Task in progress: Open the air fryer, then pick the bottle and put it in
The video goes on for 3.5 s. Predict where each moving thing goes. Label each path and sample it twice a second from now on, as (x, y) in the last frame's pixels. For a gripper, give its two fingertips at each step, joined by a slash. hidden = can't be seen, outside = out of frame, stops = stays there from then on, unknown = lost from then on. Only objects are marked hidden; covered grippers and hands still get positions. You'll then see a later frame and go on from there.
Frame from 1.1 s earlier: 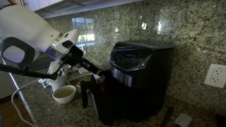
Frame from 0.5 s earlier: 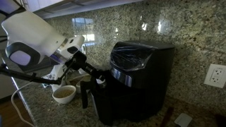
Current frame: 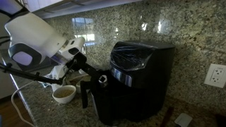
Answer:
gripper: (104, 80)/(95, 75) (105, 77)/(97, 73) (105, 71)/(96, 68) (120, 73)/(107, 70) (132, 60)/(114, 59) (103, 48)/(92, 47) (79, 83)/(74, 73) (75, 89)/(71, 77)

